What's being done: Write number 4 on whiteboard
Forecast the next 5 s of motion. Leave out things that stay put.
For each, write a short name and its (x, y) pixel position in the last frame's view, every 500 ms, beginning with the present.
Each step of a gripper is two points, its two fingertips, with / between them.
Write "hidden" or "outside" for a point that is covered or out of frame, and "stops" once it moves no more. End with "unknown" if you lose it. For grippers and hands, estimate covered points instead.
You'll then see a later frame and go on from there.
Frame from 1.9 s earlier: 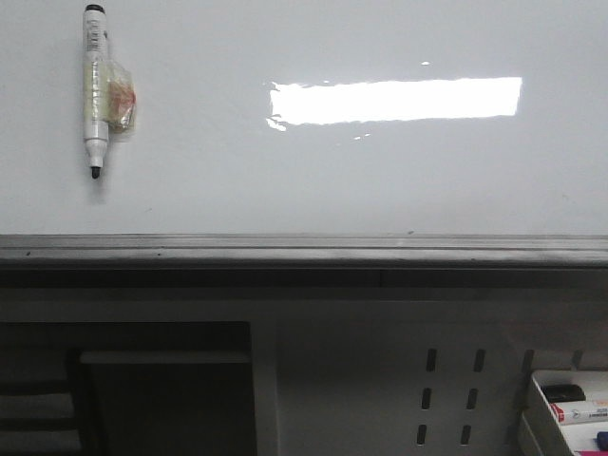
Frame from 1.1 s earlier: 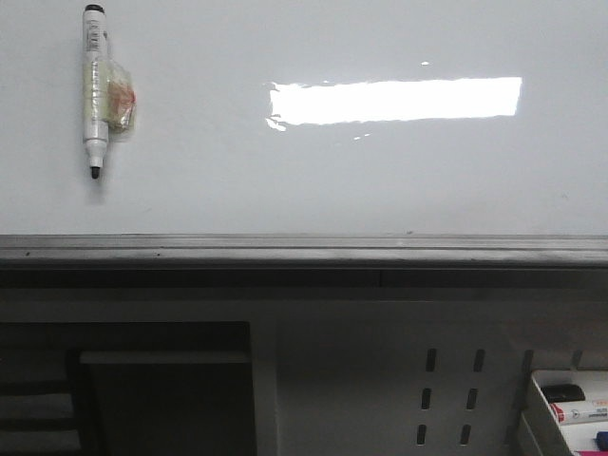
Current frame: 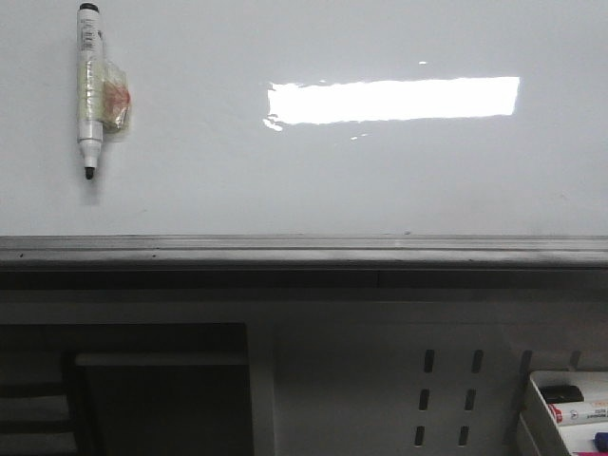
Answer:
white marker with taped red magnet: (101, 92) (101, 92) (101, 92) (101, 92) (101, 92) (116, 84) (209, 96) (312, 93) (351, 84) (349, 88) (347, 93)
left gripper: outside outside outside outside (133, 101)/(87, 122) (136, 104)/(105, 107) (207, 145)/(188, 125) (300, 158)/(283, 130) (342, 145)/(324, 116) (349, 145)/(325, 117) (355, 145)/(327, 118)
right gripper: outside outside outside outside outside outside (547, 44)/(561, 52) (494, 21)/(507, 29) (424, 22)/(443, 34) (399, 33)/(424, 52) (373, 45)/(405, 71)

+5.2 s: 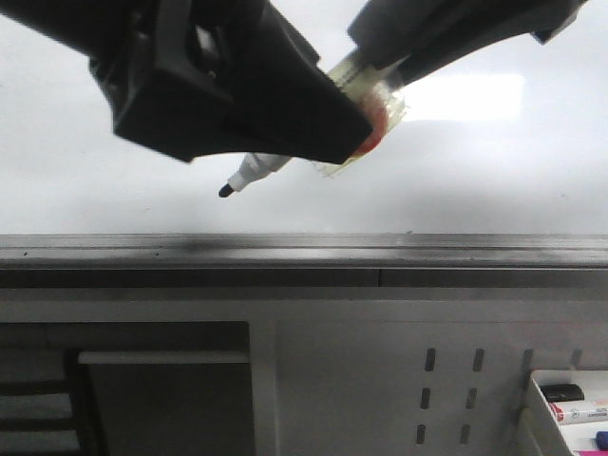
white marker with taped red magnet: (347, 95) (389, 17) (350, 4) (344, 25) (340, 76) (404, 19) (350, 72) (347, 54) (344, 36) (342, 21) (342, 23)
left gripper: (357, 145)/(328, 119) outside outside outside outside outside outside outside outside (326, 59)/(302, 36) (324, 59)/(302, 36)
right gripper: (363, 49)/(397, 78) outside outside (348, 6)/(371, 18) (337, 57)/(361, 68) (418, 2)/(443, 11) (351, 50)/(375, 65) outside outside outside outside

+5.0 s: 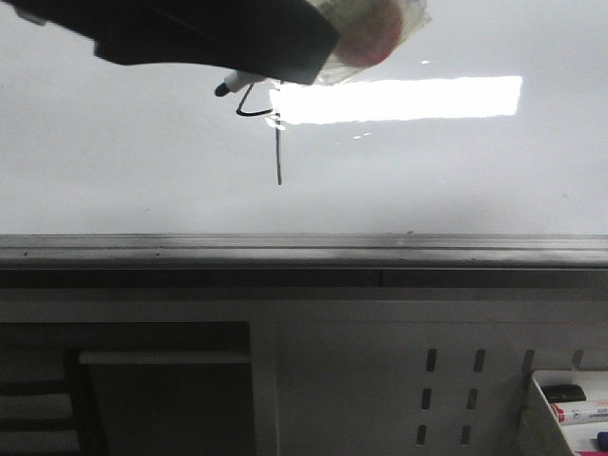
white marker with taped red magnet: (342, 23) (274, 23) (139, 16) (90, 30) (105, 49) (120, 68) (125, 73) stops
left gripper: (324, 59)/(302, 36) (273, 49)/(252, 29) (156, 26)/(139, 14) (108, 53)/(93, 37) (134, 71)/(115, 57) (160, 89)/(138, 77) outside outside outside outside outside

